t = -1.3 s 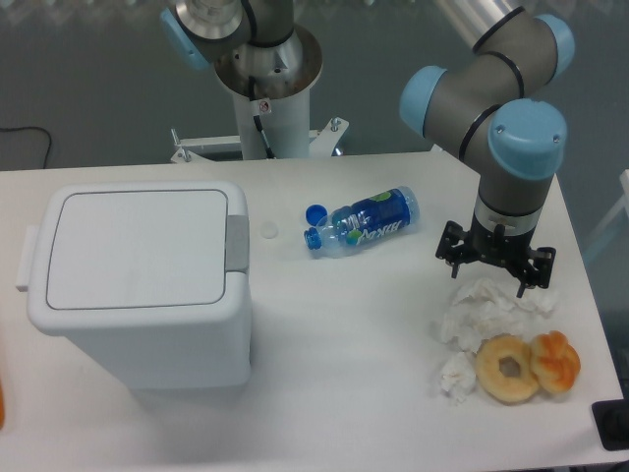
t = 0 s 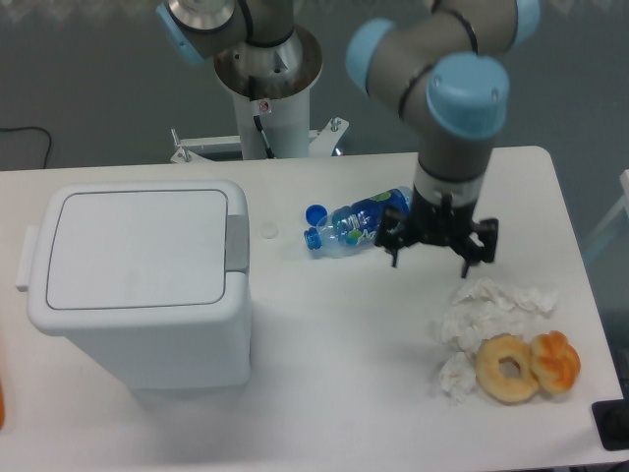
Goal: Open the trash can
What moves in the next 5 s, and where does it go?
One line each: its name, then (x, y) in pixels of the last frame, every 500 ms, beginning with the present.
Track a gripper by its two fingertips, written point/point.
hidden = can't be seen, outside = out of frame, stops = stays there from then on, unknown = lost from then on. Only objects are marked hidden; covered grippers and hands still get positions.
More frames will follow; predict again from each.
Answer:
white trash can lid: (138, 249) (138, 249) (138, 249) (138, 249) (138, 249) (138, 249) (109, 232) (68, 209) (44, 210) (40, 210) (39, 210)
gripper: (463, 275)/(400, 264) (406, 248)/(348, 242) (321, 236)/(316, 235) (278, 230)/(278, 230) (249, 239)/(249, 239) (244, 240)/(244, 240) (242, 242)/(242, 242) (241, 243)/(241, 243) (266, 247)/(220, 240) (335, 247)/(263, 239) (413, 245)/(346, 235)

